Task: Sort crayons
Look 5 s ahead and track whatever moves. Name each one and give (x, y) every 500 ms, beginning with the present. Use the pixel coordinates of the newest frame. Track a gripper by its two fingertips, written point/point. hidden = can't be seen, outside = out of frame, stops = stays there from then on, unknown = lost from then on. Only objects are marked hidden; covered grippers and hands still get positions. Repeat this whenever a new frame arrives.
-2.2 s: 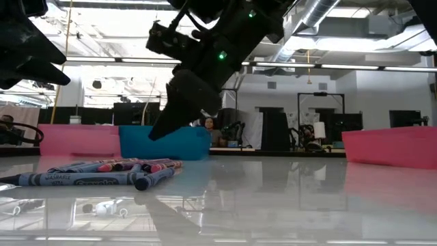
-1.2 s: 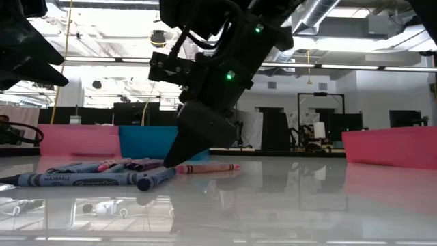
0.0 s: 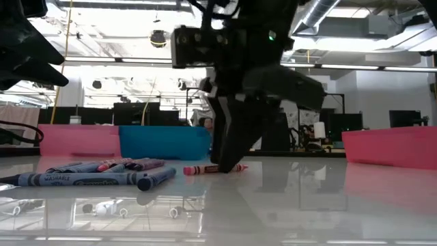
pink crayon: (215, 169) (222, 170) (227, 171) (265, 160) (355, 135) (422, 129) hidden hidden hidden hidden hidden
robot's left gripper: (68, 81)/(62, 63) (68, 81)/(62, 63) (68, 81)/(62, 63) (68, 81)/(62, 63) (68, 81)/(62, 63) (68, 81)/(62, 63) (64, 106)/(60, 93) (55, 103)/(48, 85) (57, 23)/outside (29, 31)/outside (29, 42)/outside
robot's right gripper: (224, 168)/(216, 161) (227, 180)/(222, 173) (226, 178)/(226, 178) (242, 159)/(242, 159) (346, 140)/(346, 140) (434, 117)/(433, 117) outside outside outside outside outside

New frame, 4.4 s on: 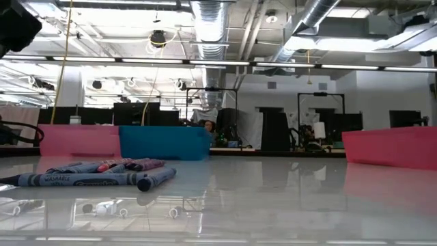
robot's left gripper: (34, 26)/outside (29, 45)/outside (30, 17)/outside (22, 29)/outside (32, 15)/outside (22, 1)/outside outside outside outside outside outside
robot's right gripper: outside outside outside outside outside/(373, 6) outside/(306, 5) outside (168, 59)/(176, 66) (164, 99)/(163, 97) (160, 104)/(155, 99) (162, 106)/(155, 100)

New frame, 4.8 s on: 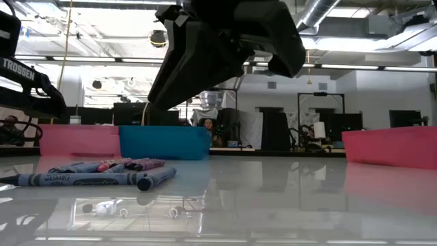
robot's left gripper: outside outside outside outside outside outside (69, 19)/outside (85, 45)/(80, 27) (87, 41)/(82, 23) outside outside
robot's right gripper: (161, 105)/(155, 100) (171, 156)/(163, 147) (177, 165)/(166, 155) (200, 171)/(188, 160) (128, 23)/(129, 18) outside outside outside outside outside outside

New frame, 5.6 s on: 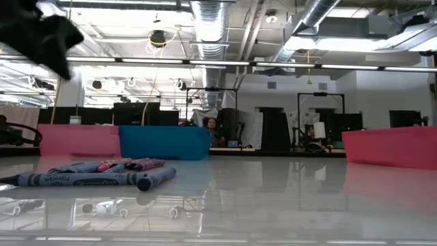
blue crayon: (75, 168) (75, 168) (75, 168) (75, 168) (75, 168) (75, 168) (75, 168) (80, 166) (79, 138) (79, 118) hidden
purple crayon: (149, 165) (149, 165) (149, 165) (149, 165) (149, 165) (149, 165) (149, 165) (149, 165) (154, 165) (160, 165) (170, 165)
robot's left gripper: (75, 77)/(52, 64) (47, 145)/outside (73, 148)/(25, 156) (87, 153)/(43, 161) (74, 158)/(47, 162) (83, 160)/(59, 165) (84, 163)/(59, 168) (69, 177)/(44, 182) (58, 178)/(56, 178) (104, 86)/(103, 86) outside

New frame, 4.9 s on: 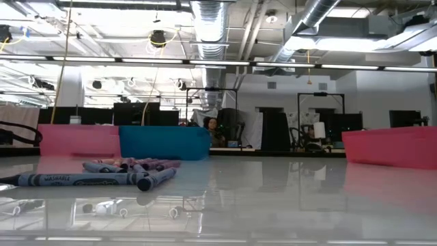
purple crayon: (168, 165) (175, 165) (179, 166) stops
robot's right gripper: outside outside outside outside outside outside outside outside outside outside (116, 58)/(116, 58)

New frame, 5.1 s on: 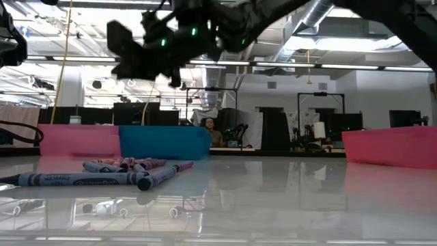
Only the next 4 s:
robot's left gripper: outside outside outside outside outside (65, 58)/(12, 37) (78, 139)/(31, 143) (62, 171)/(27, 180) (34, 206)/(21, 212)
robot's right gripper: (117, 71)/(118, 71) (116, 95)/(116, 95) (113, 111)/(116, 112) (113, 109)/(121, 111) outside outside outside outside outside

